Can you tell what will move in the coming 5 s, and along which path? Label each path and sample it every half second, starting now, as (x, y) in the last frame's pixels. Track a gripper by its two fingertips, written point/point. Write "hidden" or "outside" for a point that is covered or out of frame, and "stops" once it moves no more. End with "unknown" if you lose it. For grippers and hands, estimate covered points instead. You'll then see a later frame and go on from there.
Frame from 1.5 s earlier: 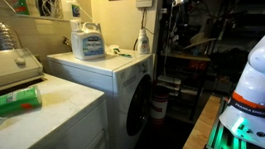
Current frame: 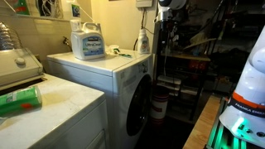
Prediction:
gripper: (165, 47)/(164, 47) (158, 61)/(157, 61) (155, 64)/(155, 64) (153, 64)/(153, 64) (149, 66)/(149, 66) (147, 66)/(147, 66) (146, 66)/(146, 66) (146, 66)/(146, 66) (148, 64)/(148, 64) (150, 64)/(150, 64) (148, 66)/(148, 66)

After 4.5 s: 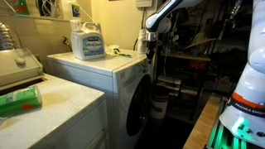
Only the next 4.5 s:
gripper: (150, 64)/(150, 64) (148, 65)/(148, 65) (147, 66)/(147, 66) (146, 66)/(146, 66) (145, 66)/(145, 66) (145, 66)/(145, 66) (144, 59)/(144, 59) (155, 51)/(154, 53) (175, 45)/(174, 46) (185, 43)/(182, 43)

